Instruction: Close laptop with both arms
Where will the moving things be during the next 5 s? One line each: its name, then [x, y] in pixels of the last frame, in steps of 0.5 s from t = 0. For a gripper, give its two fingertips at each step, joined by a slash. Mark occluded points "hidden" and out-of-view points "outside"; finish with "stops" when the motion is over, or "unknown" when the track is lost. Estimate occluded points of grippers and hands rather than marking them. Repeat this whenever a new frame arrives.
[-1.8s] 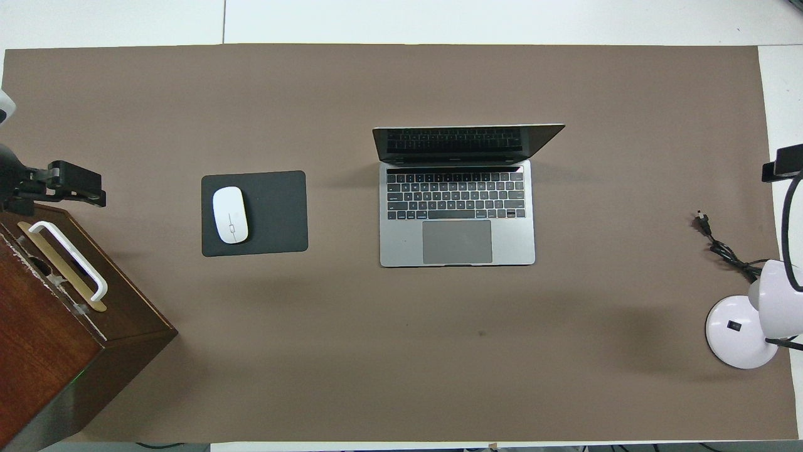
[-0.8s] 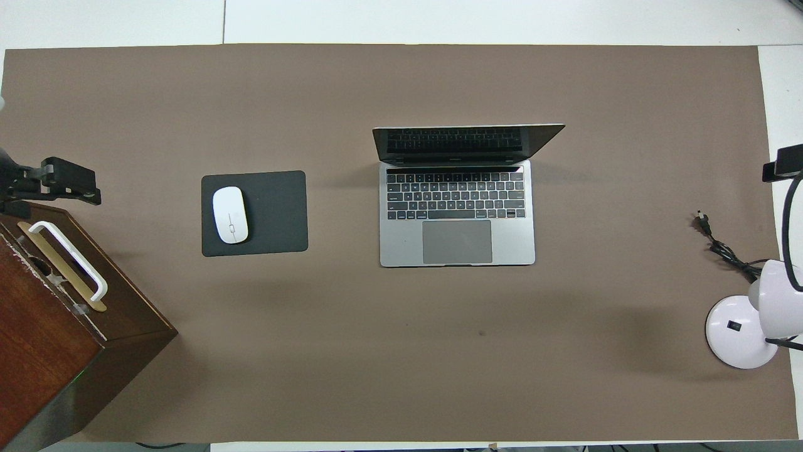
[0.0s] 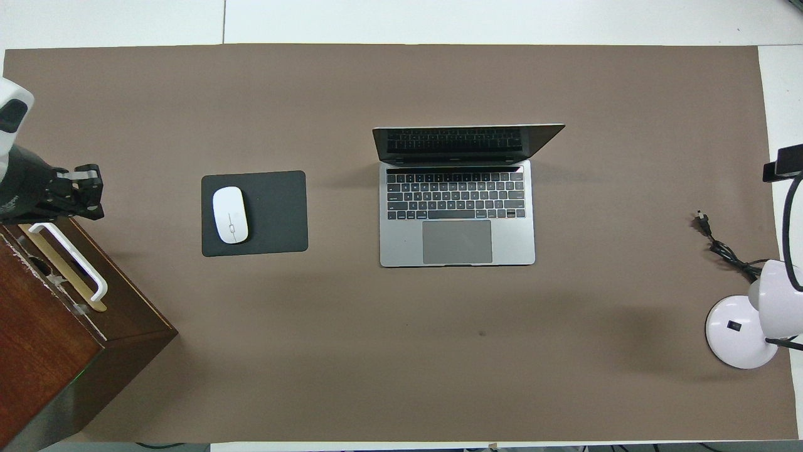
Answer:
robot's left gripper: [118, 214]/[118, 215] [197, 225]/[197, 226] [258, 237]/[257, 237] [301, 237]/[300, 237] [339, 228]/[339, 229] [360, 235]/[361, 235] [362, 236]/[362, 236] [384, 244]/[385, 244] stops
robot's right gripper: outside/[772, 175] outside/[778, 171] outside/[782, 141] outside/[774, 95] [776, 63]/[767, 63] [738, 58]/[738, 58] [662, 51]/[662, 51] [610, 41]/[610, 41] [561, 40]/[560, 40] [530, 61]/[529, 61] [499, 94]/[499, 94]

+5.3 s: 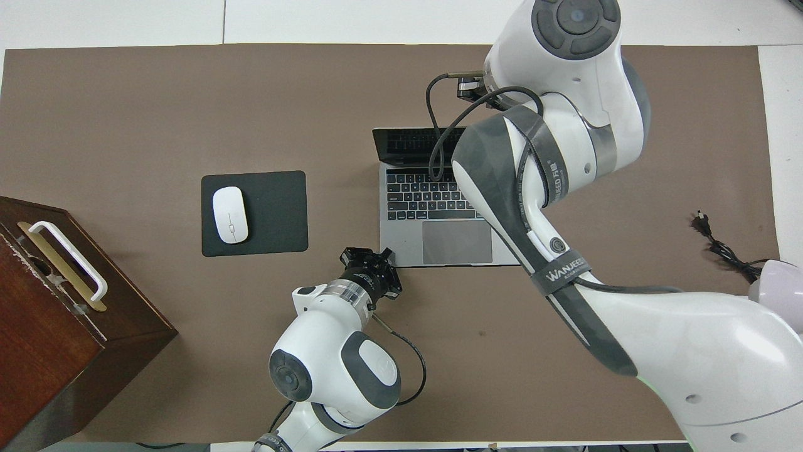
silver laptop: [460, 195] [460, 196] [460, 199] [460, 208] stops
robot's right gripper: [492, 100]/[491, 100] [488, 107]/[487, 107] [478, 126]/[477, 126] [471, 146]/[471, 146] [462, 176]/[461, 175] [463, 204]/[463, 204] [469, 216]/[468, 216] [471, 228]/[470, 228] [472, 233]/[471, 233] stops

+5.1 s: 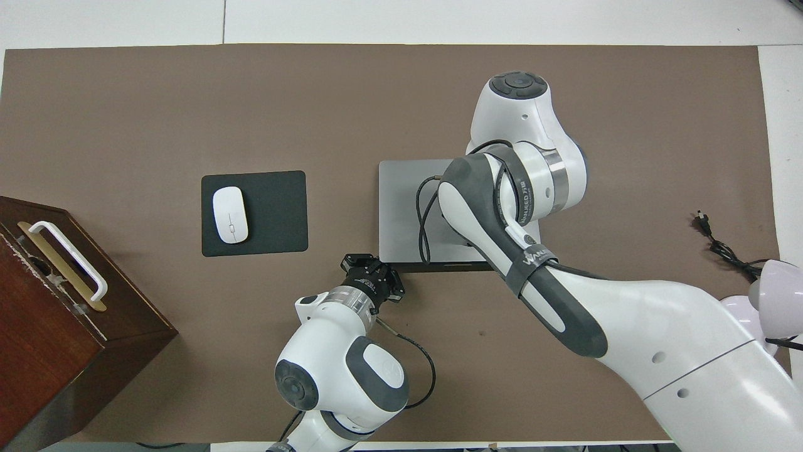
robot's left gripper: [387, 253]/[388, 253] [387, 253]/[388, 253] [388, 256]/[388, 256] [385, 263]/[386, 264] [383, 260]/[383, 260] [375, 268]/[376, 268] [347, 263]/[347, 263] [294, 223]/[295, 224] [275, 184]/[275, 185] [257, 161]/[257, 161] [225, 147]/[225, 147]
robot's right gripper: [470, 239]/[470, 239] [473, 230]/[473, 230] [495, 197]/[494, 197] [570, 152]/[569, 152] [663, 126]/[662, 126] [779, 127]/[763, 127] outside/[742, 169] outside/[739, 174] outside/[745, 173] outside/[730, 174] outside/[732, 174]

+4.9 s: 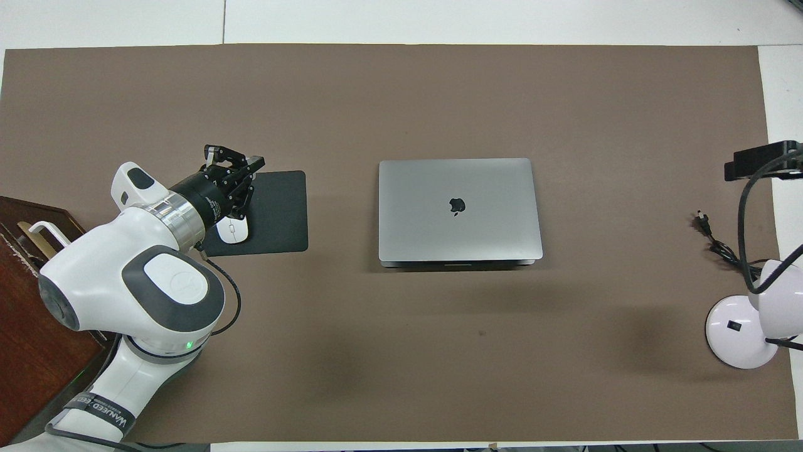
robot's left gripper: [234, 149]/[234, 149] [164, 158]/[164, 158] [118, 205]/[118, 205] [113, 236]/[84, 252] [143, 224]/[88, 252] [147, 234]/[87, 246] [164, 238]/[105, 244] [155, 232]/[93, 240] [130, 231]/[65, 240] [124, 224]/[58, 229] [112, 209]/[46, 212]

